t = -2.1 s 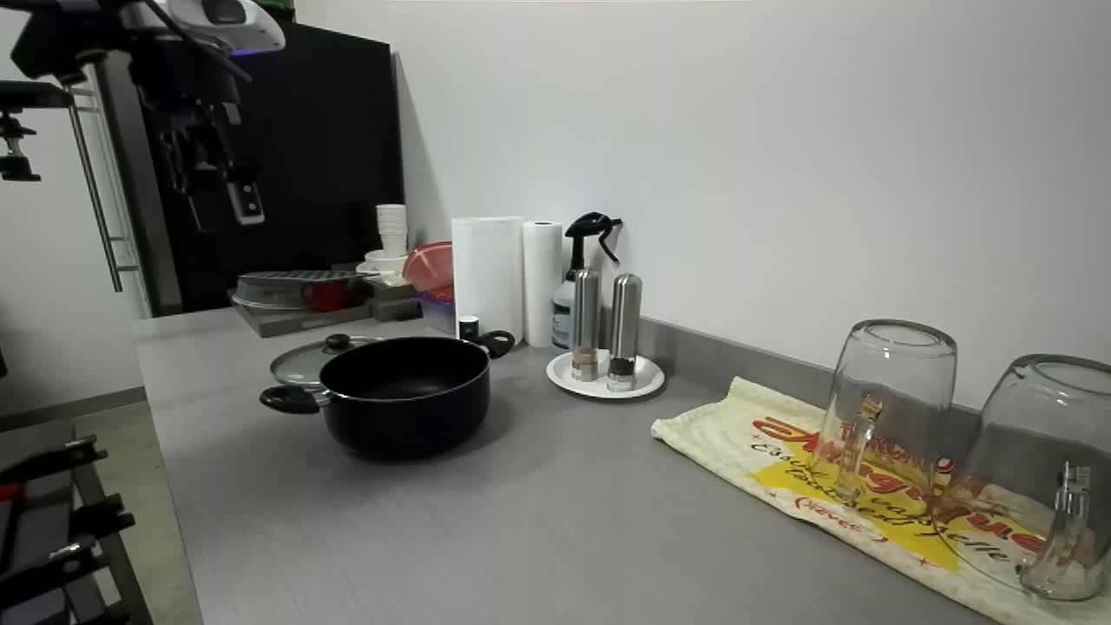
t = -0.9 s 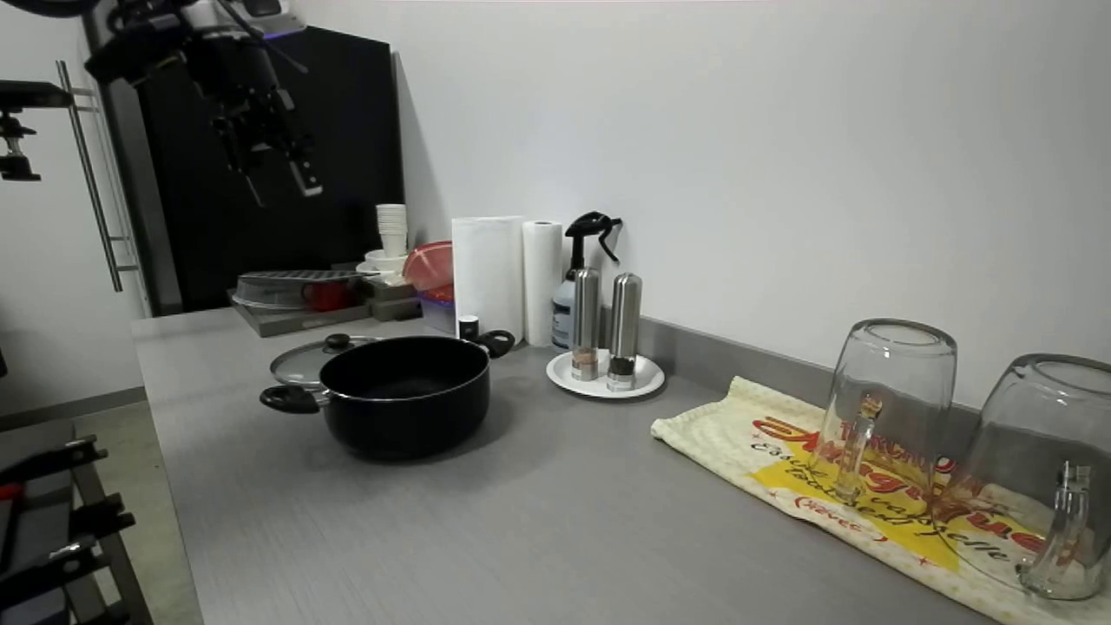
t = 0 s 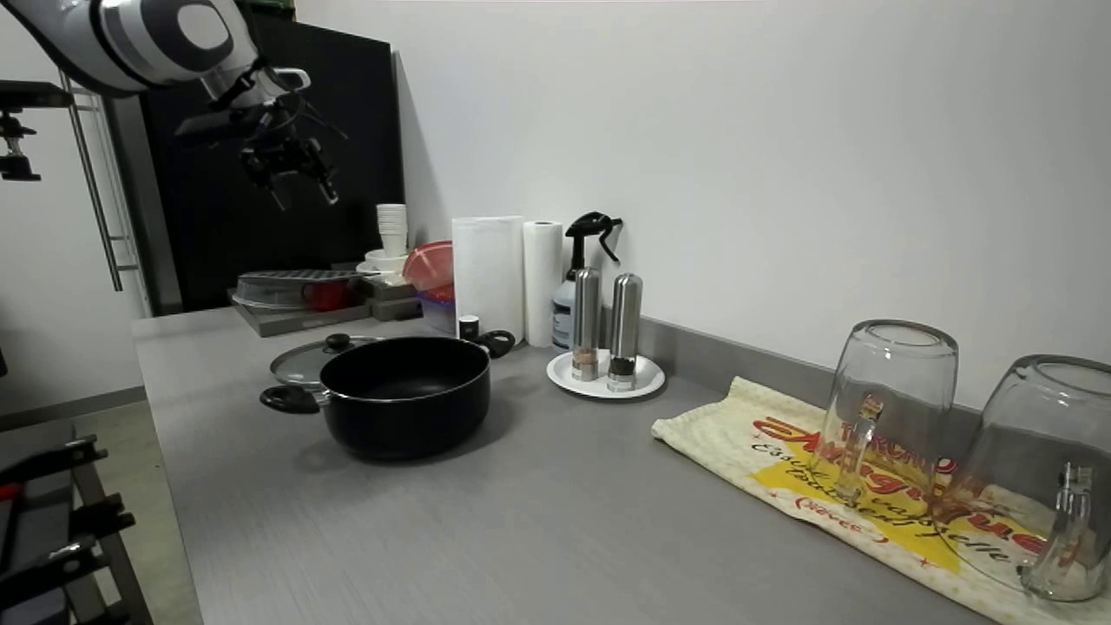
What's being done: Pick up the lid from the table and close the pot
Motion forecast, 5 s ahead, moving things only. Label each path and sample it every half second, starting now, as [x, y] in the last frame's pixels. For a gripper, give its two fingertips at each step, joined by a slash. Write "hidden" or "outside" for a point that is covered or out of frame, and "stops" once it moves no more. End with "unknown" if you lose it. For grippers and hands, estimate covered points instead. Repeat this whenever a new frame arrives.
glass lid with black knob: [339, 359] [339, 359] [339, 359] [339, 359] [339, 359] [339, 359] [339, 359] [340, 359] [342, 359] [343, 358] [354, 331]
gripper: [333, 201]/[291, 207] [326, 243]/[285, 251] [352, 261]/[315, 271] [383, 282]/[346, 291] [375, 313]/[335, 318] [351, 319]/[311, 320] [354, 334]/[313, 335] [362, 340]/[323, 341] [357, 341]/[335, 342] [356, 341]/[336, 341] [366, 316]/[346, 317]

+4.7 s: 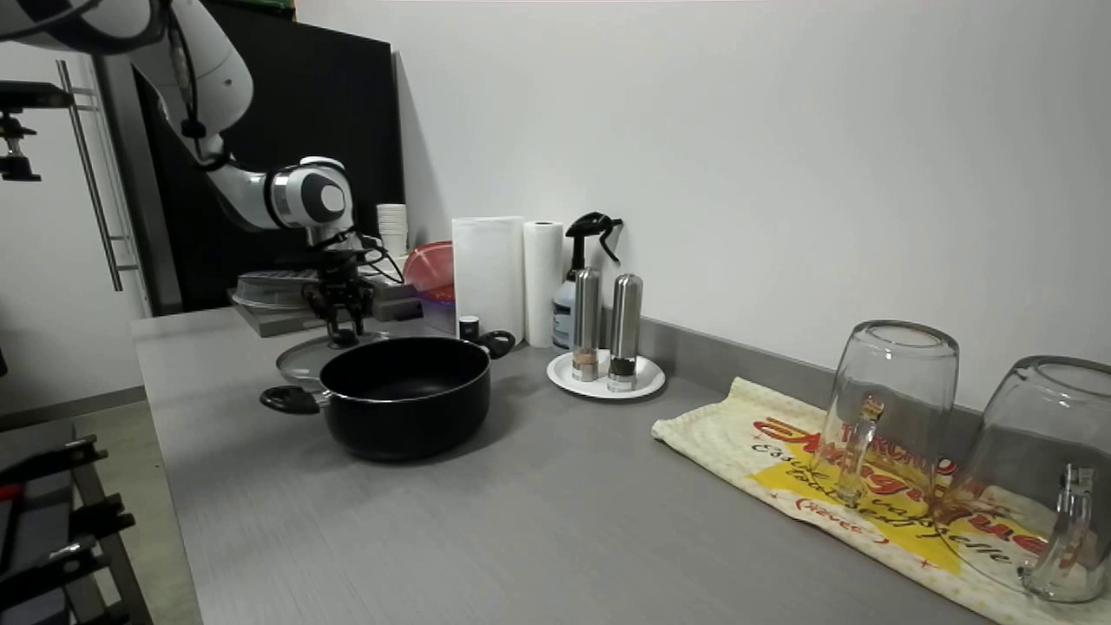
glass lid with black knob: [344, 356] [363, 309] [393, 268] [423, 267] [427, 299] [415, 329] [402, 341] [397, 350] stops
gripper: [358, 337]/[338, 337] [378, 290]/[358, 291] [406, 243]/[386, 246] [439, 243]/[418, 247] [450, 276]/[428, 278] [433, 311]/[412, 310] [423, 318]/[403, 316] [418, 327]/[398, 325] stops

